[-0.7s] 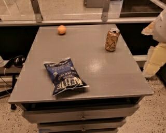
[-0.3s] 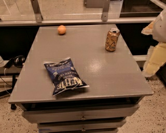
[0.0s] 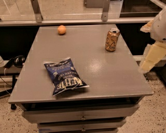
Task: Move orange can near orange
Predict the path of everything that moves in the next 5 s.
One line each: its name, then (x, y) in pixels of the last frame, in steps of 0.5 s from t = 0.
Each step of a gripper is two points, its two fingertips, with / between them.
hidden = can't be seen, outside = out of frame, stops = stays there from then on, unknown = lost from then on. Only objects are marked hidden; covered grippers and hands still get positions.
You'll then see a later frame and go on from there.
orange soda can: (112, 40) (112, 40) (112, 40) (112, 40) (112, 40) (113, 39) (113, 38) (113, 37) (112, 35) (110, 33) (108, 30)
robot gripper with yellow fingers: (141, 71)/(141, 30) (131, 63)/(139, 27) (122, 55)/(136, 27) (115, 48)/(131, 29) (111, 42)/(124, 32) (110, 42)/(120, 33) (109, 41)/(116, 34) (109, 40)/(114, 34) (108, 37)/(112, 33) (106, 36)/(110, 31) (104, 33)/(108, 28)

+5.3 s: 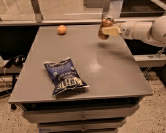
orange soda can: (106, 28) (99, 17) (92, 14) (85, 15) (79, 17) (76, 19) (74, 21) (74, 23) (74, 24) stops
robot gripper with yellow fingers: (102, 30)/(106, 26) (96, 21)/(100, 16) (89, 18)/(93, 13) (83, 19)/(86, 13) (76, 21)/(79, 14) (74, 23)/(77, 16) (72, 25)/(74, 19) (71, 26)/(74, 20) (71, 27)/(74, 21) (70, 31)/(76, 19) (74, 31)/(82, 20)

